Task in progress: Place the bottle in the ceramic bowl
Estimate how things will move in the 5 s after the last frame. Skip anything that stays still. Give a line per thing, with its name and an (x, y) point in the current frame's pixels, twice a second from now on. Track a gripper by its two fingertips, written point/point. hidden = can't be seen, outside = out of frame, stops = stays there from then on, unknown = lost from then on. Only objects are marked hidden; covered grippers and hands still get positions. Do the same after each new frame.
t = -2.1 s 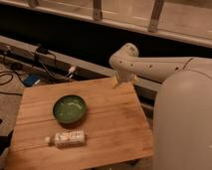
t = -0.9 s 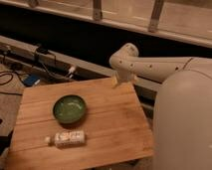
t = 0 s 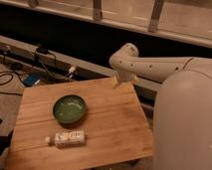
robot's right gripper: (114, 88)/(134, 82) (109, 90)/(126, 78) (102, 96)/(110, 78) (100, 100)/(104, 81) (96, 106)/(99, 86) (93, 120)/(96, 98) (90, 126)/(94, 104) (90, 126)/(94, 104) (81, 136)/(84, 111) (75, 140)/(78, 117) (72, 145)/(75, 122)

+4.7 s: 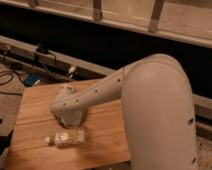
plastic bottle with white cap: (66, 139) (66, 139) (66, 139) (67, 139) (67, 138) (67, 137) (68, 135) (69, 125) (70, 105) (66, 96) (63, 97)
robot's right gripper: (74, 142)/(77, 118) (72, 146)/(75, 123) (72, 146)/(75, 123) (74, 148)/(77, 126) (75, 148)/(78, 131) (76, 142)/(77, 137) (77, 140)/(77, 139) (79, 131)/(79, 130) (83, 109)/(83, 108) (75, 95)/(75, 94) (73, 103)/(73, 102)

